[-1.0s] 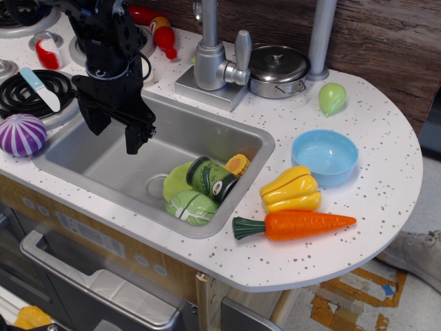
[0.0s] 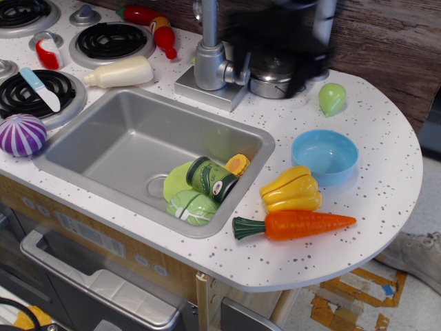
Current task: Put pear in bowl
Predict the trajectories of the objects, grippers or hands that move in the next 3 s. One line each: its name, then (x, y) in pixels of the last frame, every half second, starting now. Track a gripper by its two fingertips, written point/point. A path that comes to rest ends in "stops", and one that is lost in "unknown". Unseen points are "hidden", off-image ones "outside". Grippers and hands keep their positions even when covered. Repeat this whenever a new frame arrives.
light green toy pear: (332, 99) (332, 99) (332, 99) (332, 99) (332, 99) (330, 92) (345, 87)
black robot gripper: (238, 76)/(289, 97) (325, 73)/(372, 89) (331, 81)/(373, 94) (315, 101)/(353, 115) (312, 100)/(347, 112) (309, 94)/(342, 107) (323, 91)/(358, 105)

